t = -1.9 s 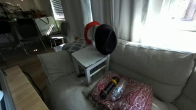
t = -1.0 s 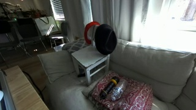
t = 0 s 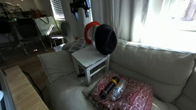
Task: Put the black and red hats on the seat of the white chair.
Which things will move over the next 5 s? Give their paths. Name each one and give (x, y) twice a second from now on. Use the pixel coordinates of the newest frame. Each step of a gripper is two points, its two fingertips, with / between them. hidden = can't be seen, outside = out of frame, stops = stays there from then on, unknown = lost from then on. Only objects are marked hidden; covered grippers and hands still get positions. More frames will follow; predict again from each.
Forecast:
black hat: (106, 39) (106, 39) (106, 39) (106, 39) (106, 39) (107, 40) (108, 40) (112, 37) (113, 34) (100, 35) (87, 37)
gripper: (88, 17)/(78, 20) (88, 18)/(79, 20) (93, 24)/(85, 24) (98, 25)/(91, 26) (103, 27)/(97, 27) (101, 30)/(99, 30) (101, 30)/(101, 30) (106, 25)/(106, 26) (110, 21)/(110, 21) (99, 18)/(99, 18) (78, 26)/(78, 26)

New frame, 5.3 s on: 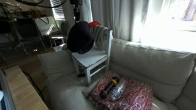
black hat: (80, 38) (75, 38) (70, 38) (74, 41) (78, 45) (81, 48) (82, 48) stops
gripper: (77, 27)/(77, 27) (71, 26)/(71, 26) (70, 29)/(70, 29) (78, 37)/(77, 37) (81, 42)/(81, 42) (83, 47)/(83, 47) (84, 50)/(84, 50) (85, 50)/(84, 47) (86, 35)/(82, 29) (87, 29)/(81, 24) (90, 26)/(83, 22)

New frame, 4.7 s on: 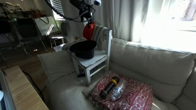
red hat: (90, 32) (90, 32) (90, 32) (90, 32) (88, 30) (82, 23) (81, 18) (86, 21) (88, 24) (87, 24) (85, 28)
gripper: (89, 28)/(82, 23) (91, 25)/(83, 21) (94, 24)/(87, 21) (95, 25)/(89, 23) (94, 25)/(92, 24) (90, 20)/(90, 20) (89, 11)/(89, 11) (92, 9)/(92, 9) (95, 9)/(95, 9) (93, 10)/(93, 10) (91, 11)/(91, 11)

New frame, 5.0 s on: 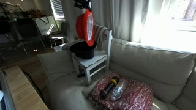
red hat: (85, 28) (81, 30) (86, 30) (87, 31) (87, 35) (86, 37) (88, 42) (83, 47) stops
gripper: (91, 11)/(91, 11) (85, 15)/(85, 15) (88, 11)/(88, 12) (86, 15)/(86, 15) (83, 21)/(83, 21) (81, 23)/(80, 23) (80, 22)/(76, 27) (77, 22)/(70, 28) (78, 22)/(70, 26) (78, 23)/(68, 24) (80, 10)/(69, 10)

